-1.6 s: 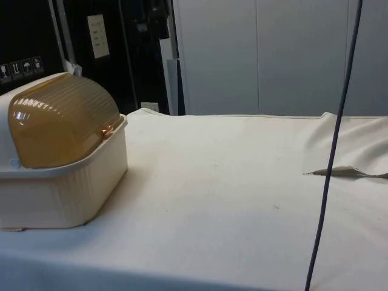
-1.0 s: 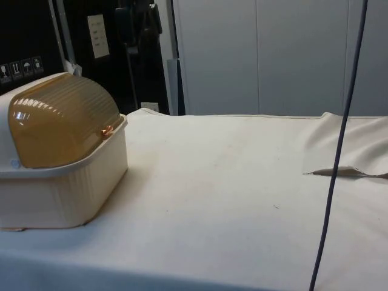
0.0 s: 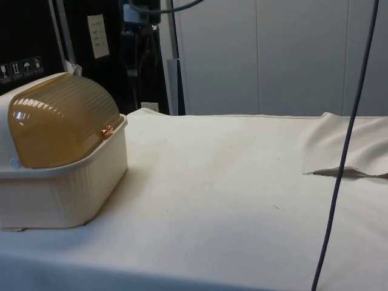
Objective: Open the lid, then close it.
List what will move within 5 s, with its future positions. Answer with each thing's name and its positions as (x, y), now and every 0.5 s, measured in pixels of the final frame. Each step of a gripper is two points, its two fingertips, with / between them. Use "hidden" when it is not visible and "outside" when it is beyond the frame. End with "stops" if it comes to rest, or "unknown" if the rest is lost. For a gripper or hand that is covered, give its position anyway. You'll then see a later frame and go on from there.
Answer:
amber translucent lid: (62, 121) (62, 121) (62, 121) (62, 121) (62, 121) (62, 121) (62, 121) (59, 119) (54, 117) (49, 116) (45, 114)
cream storage box: (58, 160) (58, 160) (58, 160) (58, 160) (58, 160) (58, 160) (58, 160) (57, 160) (54, 159) (52, 157) (50, 155)
black robot gripper: (133, 90)/(149, 87) (130, 99)/(146, 94) (127, 108)/(144, 102) (123, 117)/(138, 111) (118, 125)/(126, 121) (114, 134)/(121, 128) (116, 135)/(120, 131) (113, 130)/(117, 127) (107, 127)/(111, 124) (102, 123)/(106, 121) (97, 117)/(101, 116)

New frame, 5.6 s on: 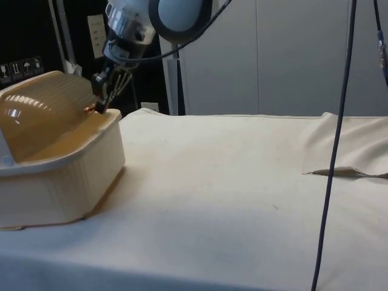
amber translucent lid: (47, 112) (49, 109) (47, 106) (45, 105) (41, 104) stops
black robot gripper: (99, 112)/(103, 110) (89, 101)/(93, 100) (79, 87)/(83, 87) (63, 82)/(67, 82) (47, 76)/(51, 76) (35, 63)/(39, 64) (31, 42)/(35, 42) (27, 25)/(32, 27) (35, 21)/(39, 22) (38, 19)/(42, 21) (32, 18)/(47, 20)

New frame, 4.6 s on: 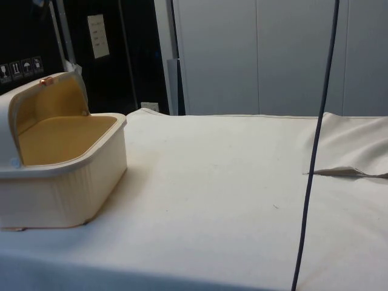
black robot gripper: (38, 19)/(42, 21) (30, 18)/(48, 20) (17, 23)/(45, 25) (6, 40)/(36, 37) (8, 53)/(22, 51) (16, 66)/(20, 66) (24, 79)/(28, 79) (27, 82)/(31, 81) (32, 79)/(37, 79) (33, 79)/(38, 78) (29, 80)/(34, 79)

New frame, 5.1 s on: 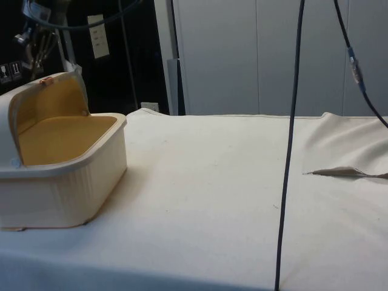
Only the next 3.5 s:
amber translucent lid: (39, 104) (41, 104) (42, 104) (45, 105) (50, 109) (59, 118) (62, 121) (62, 121)
black robot gripper: (28, 80)/(33, 79) (34, 81)/(39, 80) (40, 82)/(45, 81) (51, 85)/(56, 84) (68, 95)/(73, 93) (85, 104)/(90, 101) (100, 112)/(104, 109) (118, 116)/(122, 113)

